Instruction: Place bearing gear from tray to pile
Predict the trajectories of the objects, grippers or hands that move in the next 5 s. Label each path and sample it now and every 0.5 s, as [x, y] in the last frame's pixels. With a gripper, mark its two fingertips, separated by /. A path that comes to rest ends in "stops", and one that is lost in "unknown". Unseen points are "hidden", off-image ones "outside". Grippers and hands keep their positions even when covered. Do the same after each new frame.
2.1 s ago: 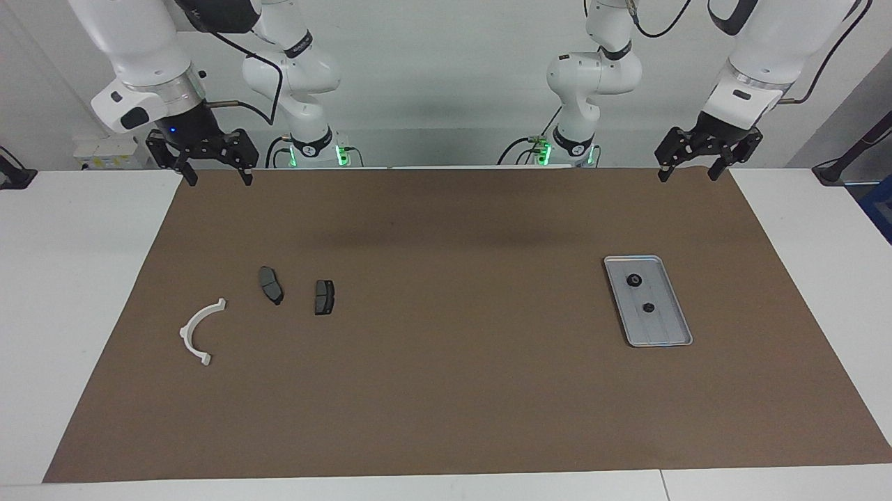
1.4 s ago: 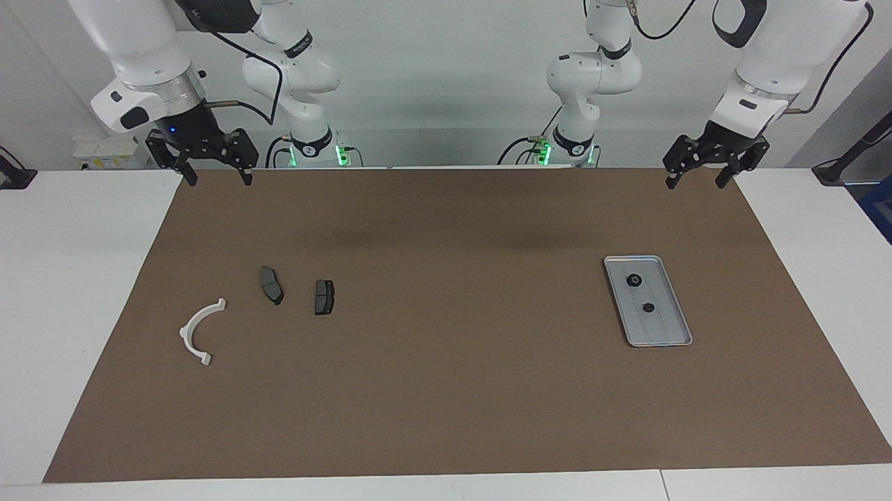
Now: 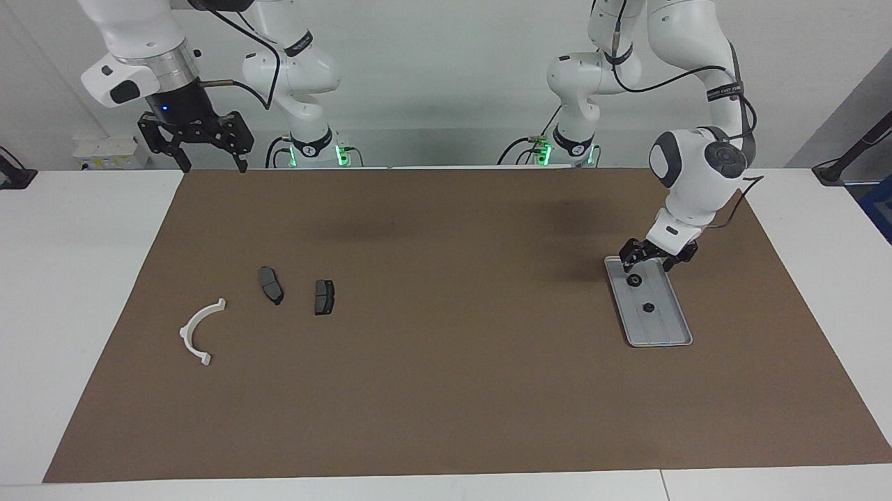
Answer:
larger black bearing gear: [634, 280] [634, 280] [634, 280] [634, 280] [631, 277] [528, 270] [475, 276] [473, 282] stops
robot's left gripper: [627, 273]/[663, 271] [622, 278]/[657, 277] [619, 280]/[653, 279] [627, 282]/[641, 281] [627, 279]/[641, 277] [502, 263]/[515, 259] [469, 282]/[481, 277] [466, 286]/[478, 282] [464, 288]/[484, 280] [535, 291]/[565, 283] [644, 298]/[675, 295]
robot's right gripper: [188, 169]/[240, 169] [189, 169]/[241, 169] [192, 170]/[244, 170] [196, 172]/[247, 172] [198, 171]/[249, 171] [198, 171]/[249, 170] [207, 172]/[258, 171] [224, 190]/[273, 189] [268, 215]/[313, 218] [313, 251]/[354, 256] [380, 266]/[417, 275]

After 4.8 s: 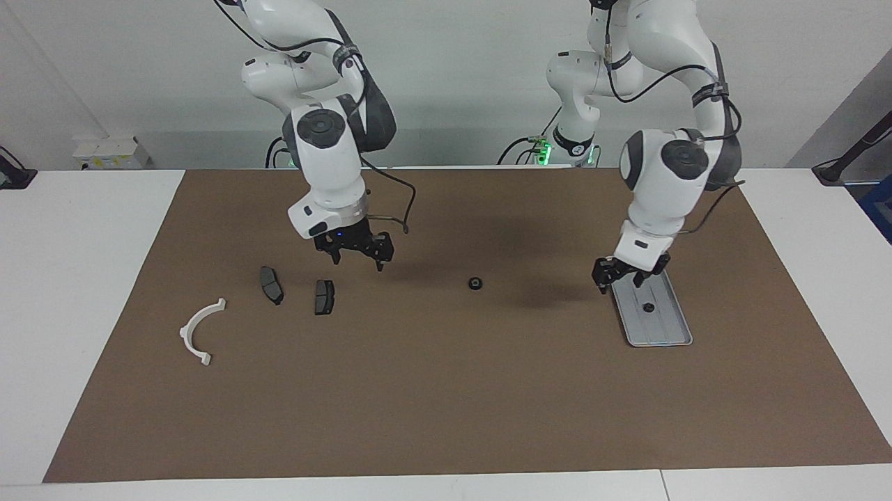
larger black bearing gear: [475, 284] [475, 284] [475, 284] [475, 284] [475, 284] [470, 284] [397, 289] [306, 299] [258, 334] [269, 358] [270, 359]
smaller black bearing gear: [648, 308] [648, 308] [648, 308] [648, 308] [648, 307] [649, 306] [620, 300] [555, 288] [471, 270] [460, 273] [462, 273]
robot's left gripper: [620, 293]/[652, 287] [646, 310]/[677, 308] [659, 308]/[686, 307] [641, 308]/[668, 307] [644, 310]/[653, 309] [650, 309]/[659, 308] [645, 299]/[654, 298] [551, 290]/[559, 287] [469, 274]/[478, 270] [457, 276]/[465, 273] [457, 281]/[481, 271]
robot's right gripper: [350, 265]/[389, 271] [421, 262]/[458, 272] [457, 275]/[491, 288] [458, 280]/[490, 291] [460, 277]/[489, 288] [467, 283]/[480, 288] [437, 290]/[451, 294] [293, 298]/[311, 298] [250, 335]/[267, 334] [261, 360]/[277, 359] [258, 361]/[282, 358]

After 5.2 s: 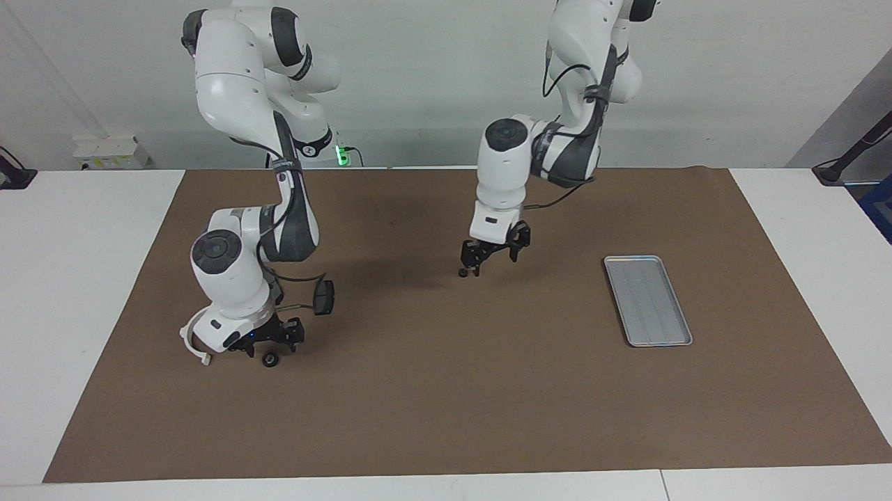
smaller black bearing gear: [463, 273] [463, 273] [463, 273] [463, 273] [463, 273] [463, 273] [437, 276] [329, 301] [307, 327] [309, 344] [309, 345]
robot's left gripper: [474, 276]/[508, 262] [621, 243]/[660, 232] [696, 197]/[739, 190] [697, 167]/[742, 161] [685, 167]/[729, 161] [682, 164]/[726, 159] [683, 164]/[727, 158] [679, 164]/[723, 159] stops
robot's right gripper: [254, 354]/[290, 350] [324, 285]/[368, 289] [417, 255]/[455, 265] [449, 260]/[484, 270] [448, 272]/[477, 281] [457, 277]/[466, 279] [445, 276]/[454, 279] [333, 301]/[343, 302] [304, 335]/[314, 335] [303, 350]/[313, 350] [286, 349]/[325, 346]

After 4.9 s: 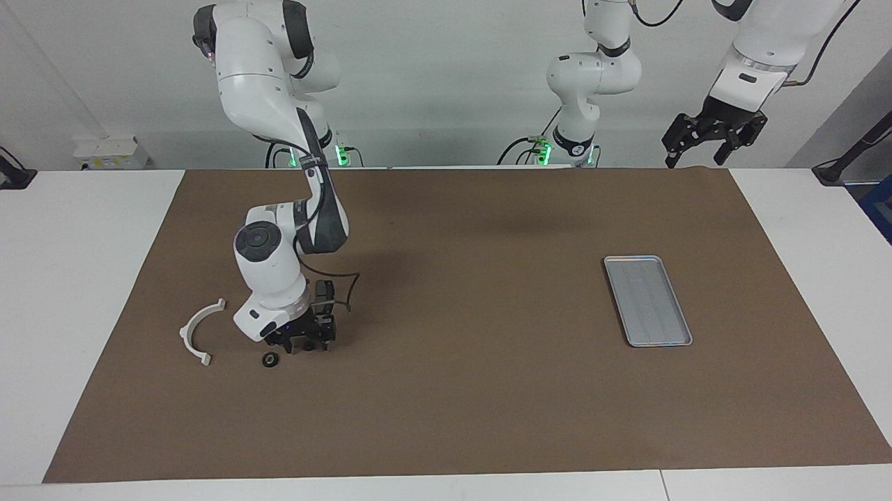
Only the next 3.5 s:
robot's right gripper: [291, 350]/[322, 348] [282, 348]/[324, 345] [251, 306]/[296, 305] [219, 176]/[269, 177] [218, 143]/[268, 145] [220, 150]/[270, 152] [210, 154]/[263, 155] [208, 153]/[261, 155]

